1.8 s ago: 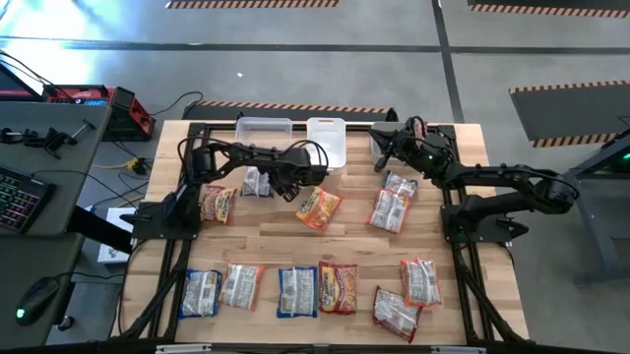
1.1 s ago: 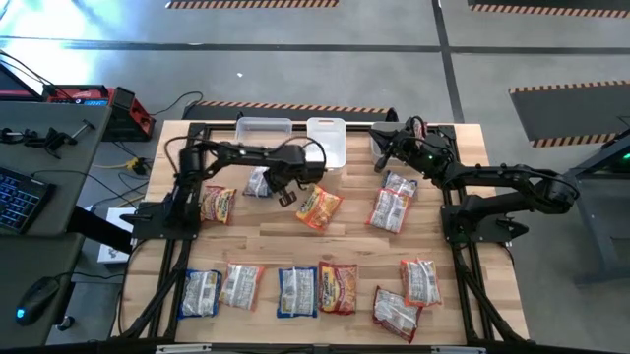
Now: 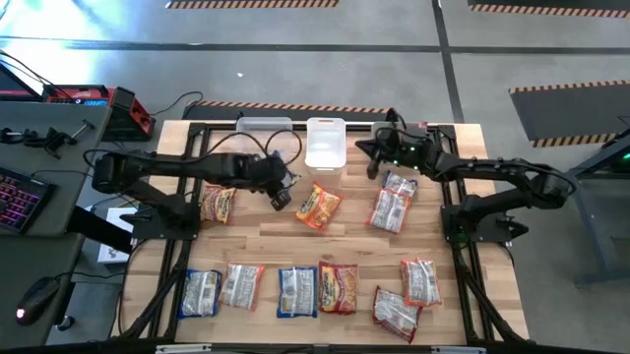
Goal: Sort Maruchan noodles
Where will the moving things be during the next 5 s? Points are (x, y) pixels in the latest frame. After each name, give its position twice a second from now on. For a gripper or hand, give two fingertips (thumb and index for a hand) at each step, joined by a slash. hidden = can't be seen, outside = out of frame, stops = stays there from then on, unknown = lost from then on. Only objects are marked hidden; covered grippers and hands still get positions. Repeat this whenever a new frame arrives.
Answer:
blue noodle packet: (278, 176) (278, 180) (279, 181) (279, 179) (279, 177) (287, 185) (292, 190) stops
robot's left gripper: (283, 180)/(285, 184) (282, 164)/(283, 176) (289, 166)/(287, 179) (287, 171)/(285, 181) (279, 174)/(279, 174) (282, 173)/(282, 173) (275, 180)/(276, 180) (284, 199)/(286, 207) (298, 182)/(300, 189) (291, 179)/(295, 190) (288, 184)/(290, 195)
robot's right gripper: (355, 144)/(355, 144) (349, 151)/(351, 147) (350, 153)/(352, 149) (350, 153)/(352, 149) (350, 153)/(352, 148) (348, 156)/(349, 151) (340, 173)/(342, 163) (340, 175)/(343, 164) (343, 175)/(344, 169) stops

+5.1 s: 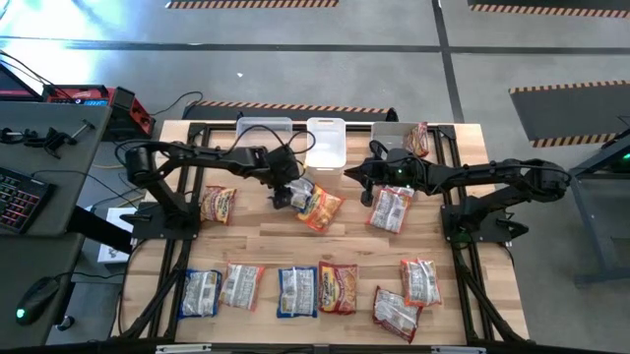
blue noodle packet: (294, 193) (293, 197) (298, 199) (304, 201) (310, 200) (312, 202) (308, 195) (306, 188) (295, 177) (305, 153) (315, 129)
robot's left gripper: (288, 185)/(290, 195) (286, 194)/(286, 195) (290, 195)/(290, 195) (296, 200)/(296, 200) (301, 198)/(301, 198) (301, 198)/(301, 198) (309, 182)/(309, 182) (311, 179)/(311, 179) (294, 158)/(293, 164) (289, 157)/(288, 161) (284, 160)/(284, 162)
robot's right gripper: (344, 173)/(344, 172) (344, 173)/(344, 172) (343, 176)/(345, 169) (338, 197)/(336, 180) (328, 202)/(323, 184) (320, 210)/(311, 192) (314, 205)/(307, 186) (309, 195)/(307, 185) (302, 179)/(301, 173) (318, 125)/(318, 123) (321, 118)/(322, 116)

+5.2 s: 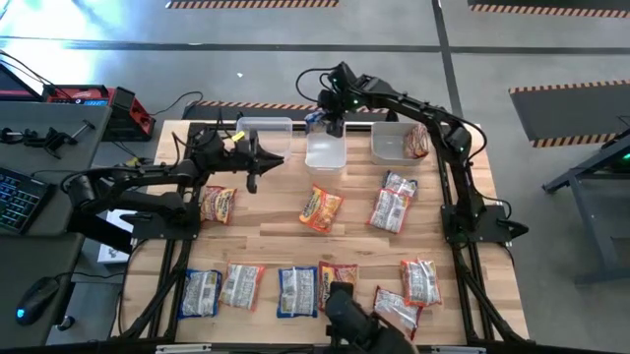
human hand: (362, 331)/(372, 315) (355, 331)/(365, 316) (347, 331)/(355, 317) (345, 328)/(354, 316) (345, 323)/(354, 311) (345, 318)/(354, 307) (345, 315)/(354, 304) (346, 315)/(356, 304) (351, 328)/(362, 316) stops
robot's right gripper: (322, 119)/(322, 117) (323, 119)/(323, 118) (324, 121)/(325, 119) (323, 125)/(323, 123) (321, 129)/(322, 123) (319, 128)/(321, 118) (321, 123)/(324, 114) (321, 114)/(324, 105) (329, 128)/(329, 127) (327, 135)/(327, 135) (324, 129)/(324, 129)

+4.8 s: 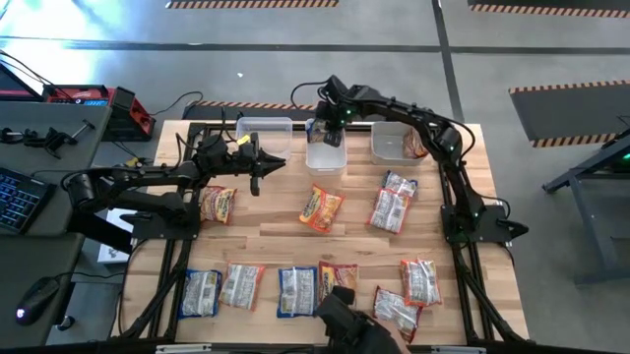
orange noodle packet: (241, 286) (241, 286) (241, 286) (241, 286) (241, 286) (241, 286) (241, 286) (241, 285) (243, 278) (250, 268) (276, 236)
human hand: (353, 326)/(363, 314) (353, 340)/(360, 327) outside outside outside outside outside outside outside outside outside
robot's left gripper: (286, 162)/(286, 163) (286, 163)/(286, 164) (288, 172)/(288, 173) (277, 204)/(277, 204) (258, 257)/(258, 257) (255, 301)/(262, 307) (238, 300)/(252, 305) (240, 299)/(253, 305) (244, 295)/(245, 296) (255, 272)/(255, 272) (270, 247)/(270, 247)
robot's right gripper: (325, 130)/(325, 130) (329, 130)/(329, 130) (336, 145)/(336, 145) (356, 152)/(356, 152) (357, 151)/(357, 151) (358, 153)/(358, 153) (357, 157)/(357, 157) (356, 157)/(356, 157) (355, 156)/(355, 156) (350, 169)/(350, 169) (345, 194)/(344, 183)

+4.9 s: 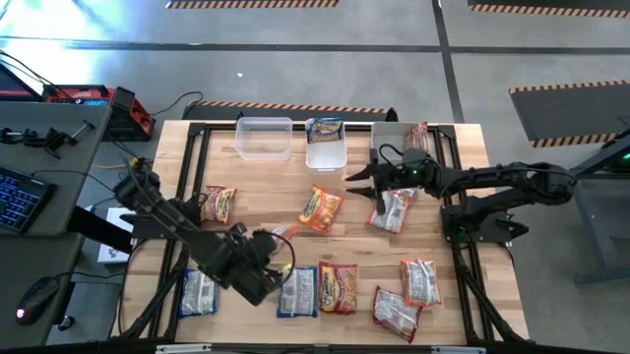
orange noodle packet: (274, 242) (287, 214) (286, 206) (286, 203) (288, 203) (291, 203) (295, 203) (294, 199) (288, 187) stops
robot's left gripper: (268, 251)/(268, 251) (275, 223)/(275, 223) (272, 212)/(272, 212) (273, 212)/(273, 212) (274, 207)/(274, 207) (281, 202)/(281, 202) (284, 195)/(284, 195) (282, 187)/(283, 188) (274, 188)/(277, 196) (272, 181)/(278, 194) (281, 183)/(286, 199)
robot's right gripper: (346, 189)/(345, 181) (326, 210)/(320, 194) (304, 211)/(296, 195) (307, 205)/(297, 189) (310, 200)/(300, 185) (308, 206)/(298, 190) (306, 212)/(296, 197) (302, 201)/(299, 196) (298, 191)/(296, 186) stops

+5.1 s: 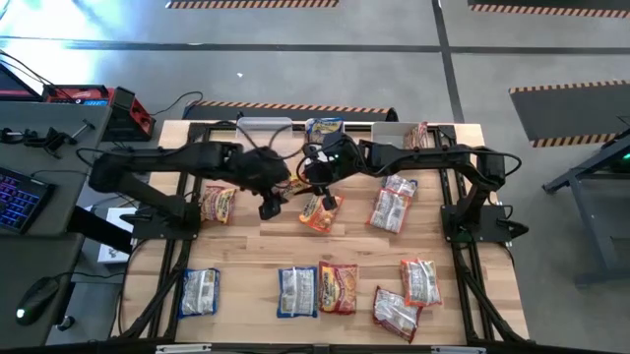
orange noodle packet: (287, 186) (288, 186) (278, 183) (253, 147) (251, 127) (251, 131) stops
robot's left gripper: (284, 184)/(287, 201) (286, 188)/(287, 196) (280, 186)/(280, 190) (249, 148)/(252, 150) (249, 126)/(252, 127) (249, 127)/(252, 128) (250, 127)/(254, 129) (248, 127)/(255, 131) (251, 135)/(254, 136) (252, 135)/(253, 136) (247, 136)/(248, 136)
robot's right gripper: (295, 192)/(293, 187) (295, 192)/(293, 186) (306, 181)/(304, 169) (335, 161)/(335, 161) (341, 163)/(341, 163) (342, 164)/(342, 164) stops

